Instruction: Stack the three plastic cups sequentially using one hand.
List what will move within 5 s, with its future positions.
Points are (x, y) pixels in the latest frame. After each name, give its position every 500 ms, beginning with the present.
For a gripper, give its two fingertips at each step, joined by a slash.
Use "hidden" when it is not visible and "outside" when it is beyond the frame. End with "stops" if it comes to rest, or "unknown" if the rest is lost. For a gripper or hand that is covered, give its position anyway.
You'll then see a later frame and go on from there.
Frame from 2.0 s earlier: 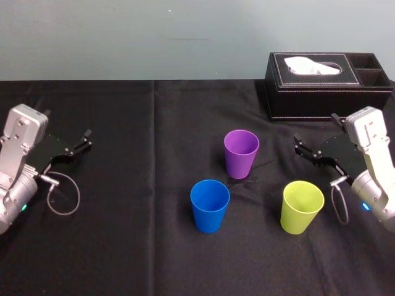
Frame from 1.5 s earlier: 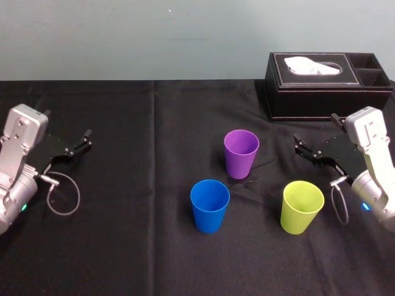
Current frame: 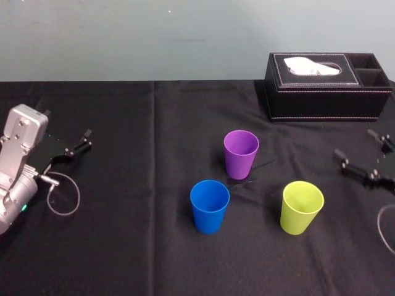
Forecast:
lime green plastic cup: (301, 207) (301, 207) (301, 207) (301, 207) (301, 207) (301, 206) (301, 205) (302, 204) (308, 186) (293, 161) (273, 135)
robot's right gripper: (334, 150)/(364, 133) (338, 194)/(359, 167) (328, 219)/(346, 188) (310, 221)/(327, 191) (294, 218)/(310, 187) (289, 217)/(304, 188) (291, 213)/(302, 190) (291, 213)/(302, 190) (297, 194)/(311, 172) (290, 165)/(306, 143) (260, 136)/(276, 116)

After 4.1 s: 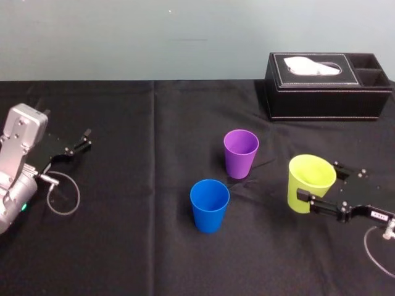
lime green plastic cup: (309, 182) (289, 156) (269, 130) (253, 119) (242, 119) (240, 125) (243, 127) (243, 129) (242, 140) (241, 147) (241, 147)
robot's right gripper: (297, 190)/(312, 168) (286, 159)/(301, 137) (255, 131)/(271, 112) (237, 123)/(254, 105) (229, 123)/(245, 106) (227, 129)/(243, 112) (231, 132)/(247, 116) (232, 134)/(248, 118) (230, 137)/(251, 114) (229, 137)/(251, 114) (242, 129)/(264, 107)

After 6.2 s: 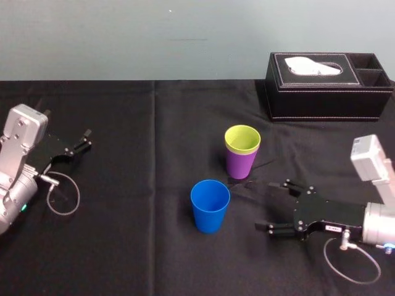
blue plastic cup: (210, 205) (210, 205) (210, 205) (210, 205) (210, 204) (210, 203) (222, 188) (250, 148) (256, 122) (250, 118) (245, 126)
robot's right gripper: (255, 220)/(268, 187) (233, 223)/(246, 190) (214, 223)/(226, 191) (197, 218)/(210, 187) (195, 215)/(208, 187) (197, 212)/(206, 190) (206, 197)/(216, 175) (236, 156)/(250, 135) (243, 124)/(259, 106) (233, 121)/(249, 104) (231, 135)/(246, 118)

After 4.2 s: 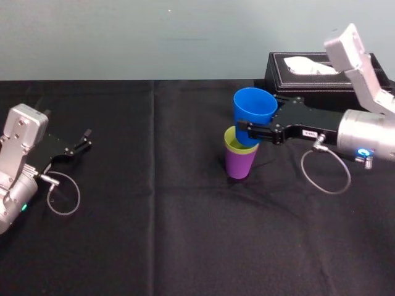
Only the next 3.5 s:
blue plastic cup: (253, 115) (247, 120) (244, 131) (242, 141) stops
robot's right gripper: (238, 121)/(254, 103) (232, 124)/(247, 108) (231, 137)/(245, 121) (228, 139)/(248, 117) (228, 139)/(249, 116) (231, 135)/(252, 113) (273, 121)/(301, 101) (303, 138)/(333, 122)

